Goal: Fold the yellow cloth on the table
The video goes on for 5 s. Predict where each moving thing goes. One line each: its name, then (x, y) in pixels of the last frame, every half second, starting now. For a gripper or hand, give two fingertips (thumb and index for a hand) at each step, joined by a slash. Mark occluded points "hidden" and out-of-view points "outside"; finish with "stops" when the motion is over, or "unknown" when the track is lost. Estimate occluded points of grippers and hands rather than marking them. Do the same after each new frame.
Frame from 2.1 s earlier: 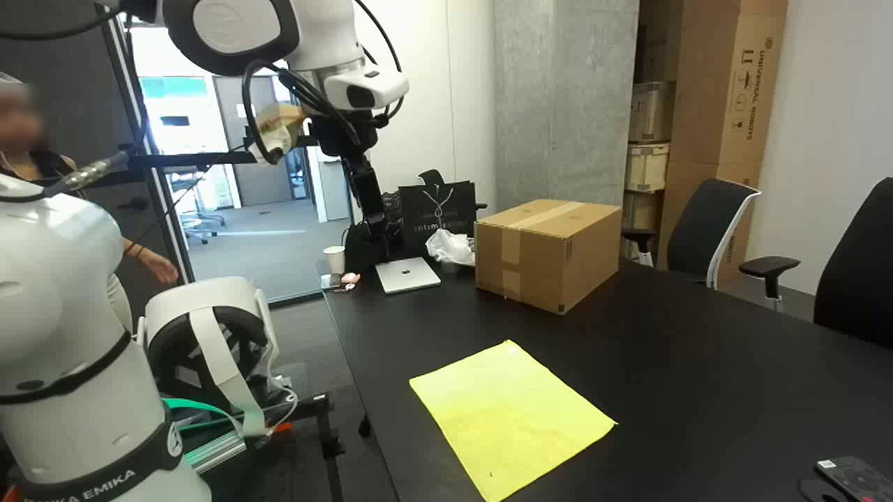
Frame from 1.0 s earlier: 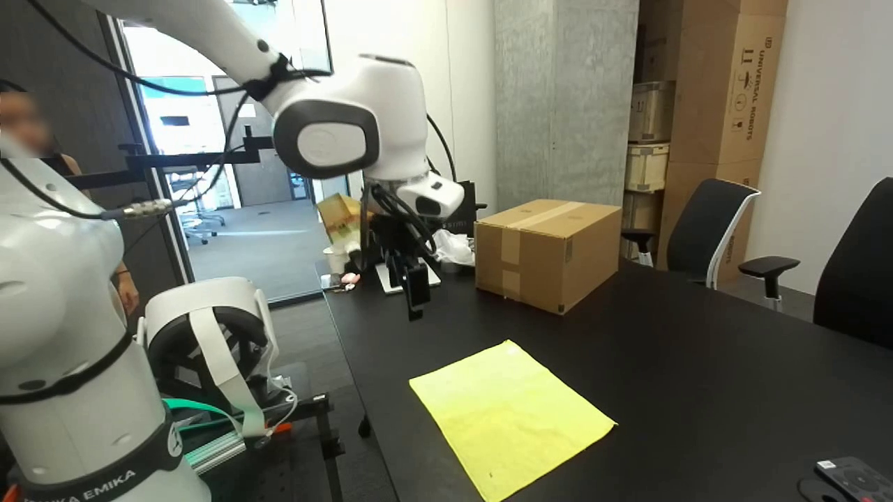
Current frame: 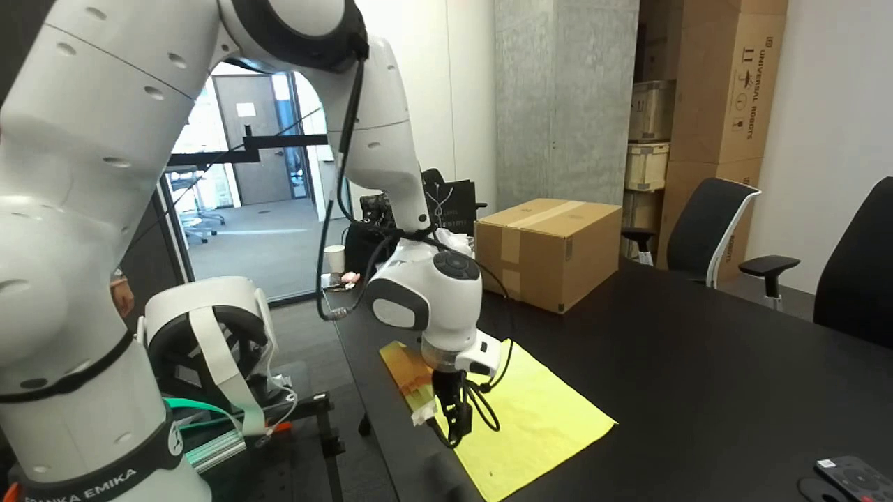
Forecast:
gripper: (451, 436)/(428, 401) (485, 481)/(461, 443) (509, 476)/(480, 438) (523, 464)/(492, 428) (530, 488)/(496, 448) (523, 488)/(490, 449) (517, 488)/(482, 450) (537, 493)/(499, 456) (538, 498)/(499, 463) outside/(501, 476) (525, 482)/(519, 476)

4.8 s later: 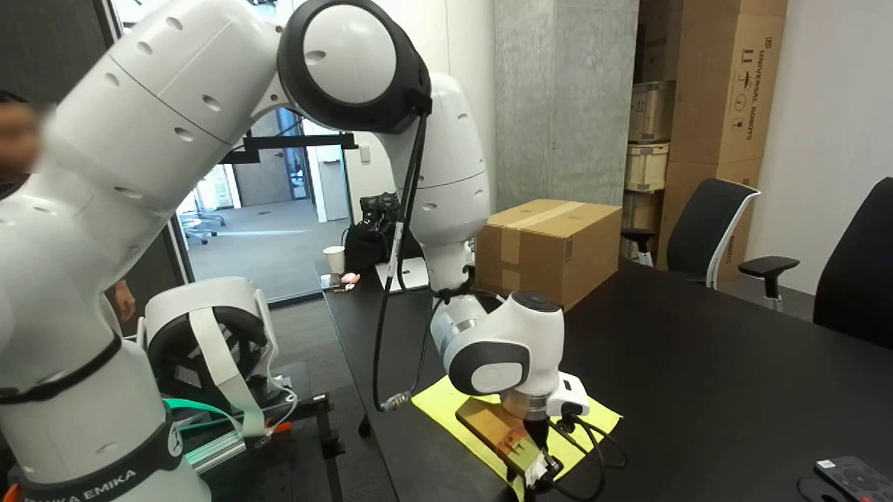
yellow cloth: (516, 420) (518, 411) (520, 399) (525, 396) stops
hand on the left: (134, 305)/(130, 319) (147, 300)/(145, 314) outside outside (186, 280)/(183, 291) (177, 284)/(174, 296) (149, 298)/(148, 311) (151, 292)/(148, 306) (153, 289)/(150, 303) stops
hand on the right: outside outside (177, 252)/(194, 259) outside outside outside outside outside outside (142, 236)/(154, 242) (143, 241)/(154, 247)
gripper: (529, 492)/(512, 478) (530, 458)/(527, 456) (552, 409)/(549, 408) (567, 380)/(565, 379) (600, 385)/(581, 372) (583, 378)/(556, 356) (513, 399)/(492, 375) (470, 426)/(453, 398) (457, 412)/(443, 384) (462, 409)/(448, 381) (466, 408)/(454, 379)

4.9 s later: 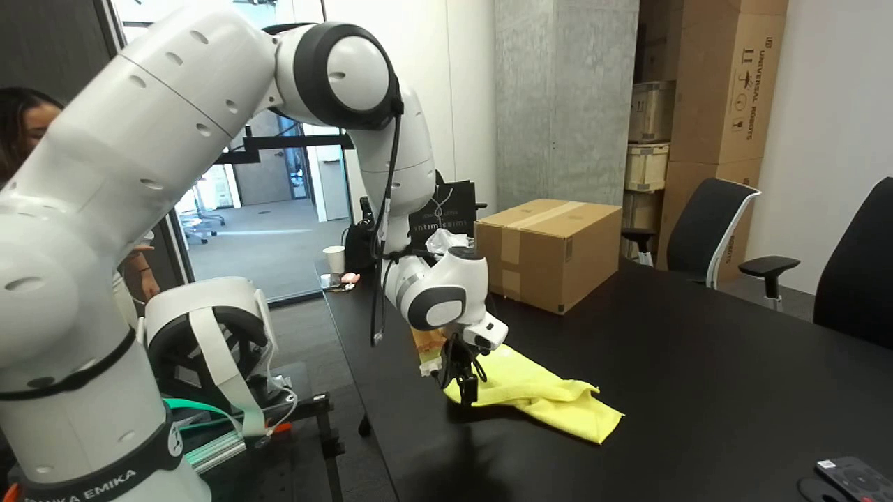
hand on the left: (156, 286)/(154, 300) (156, 286)/(154, 300) (158, 287)/(155, 300) (161, 287)/(158, 299) (167, 287)/(164, 298) (175, 287)/(172, 298) (176, 286)/(174, 297) (176, 285)/(173, 297) (173, 286)/(170, 297) (168, 287)/(165, 298) (163, 287)/(159, 300)
hand on the right: (142, 241)/(154, 247) (144, 240)/(154, 246) outside outside (183, 214)/(198, 218) (225, 227)/(237, 229) (244, 228)/(258, 230) outside outside outside outside
gripper: (466, 407)/(454, 379) (461, 416)/(452, 387) (462, 411)/(457, 393) (467, 394)/(467, 393) (471, 364)/(470, 363) (481, 334)/(480, 333) (501, 336)/(500, 336) (521, 320)/(509, 312) (518, 316)/(500, 302) (493, 326)/(481, 307) (464, 326)/(452, 304)

